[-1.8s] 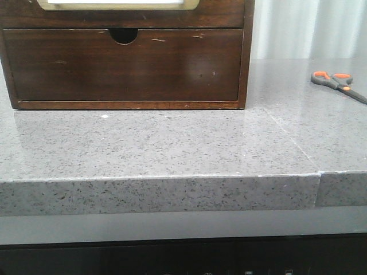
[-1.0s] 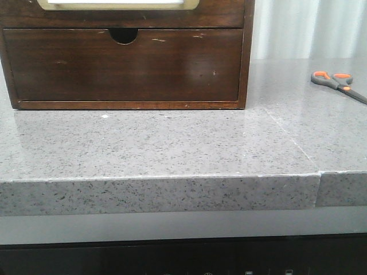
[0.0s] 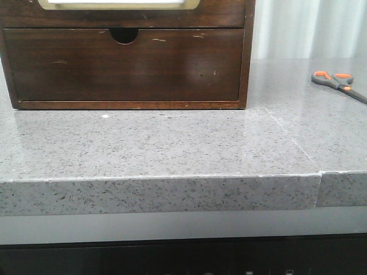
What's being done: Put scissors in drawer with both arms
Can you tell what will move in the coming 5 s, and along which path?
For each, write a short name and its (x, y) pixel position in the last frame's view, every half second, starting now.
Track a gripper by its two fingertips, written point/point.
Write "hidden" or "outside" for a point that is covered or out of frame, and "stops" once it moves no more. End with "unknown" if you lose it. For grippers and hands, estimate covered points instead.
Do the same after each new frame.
wooden drawer with white handle: (122, 13) (122, 13) (122, 13) (122, 13) (122, 13) (122, 13) (122, 13) (127, 16) (135, 21) stops
left gripper: outside outside outside outside (28, 34)/(26, 0) (63, 31)/(61, 0) (80, 18)/(78, 0) (62, 16)/(61, 0) (27, 24)/(26, 0) (16, 46)/(13, 0) outside

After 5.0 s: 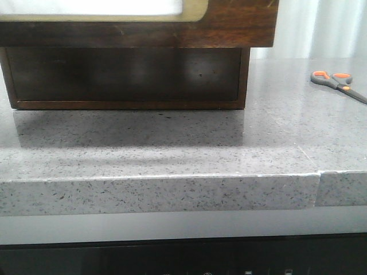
right gripper: outside outside outside outside outside (364, 70)/(366, 69) (348, 81)/(366, 79) (340, 94)/(363, 92) (349, 95)/(358, 93) (349, 95)/(358, 93) outside

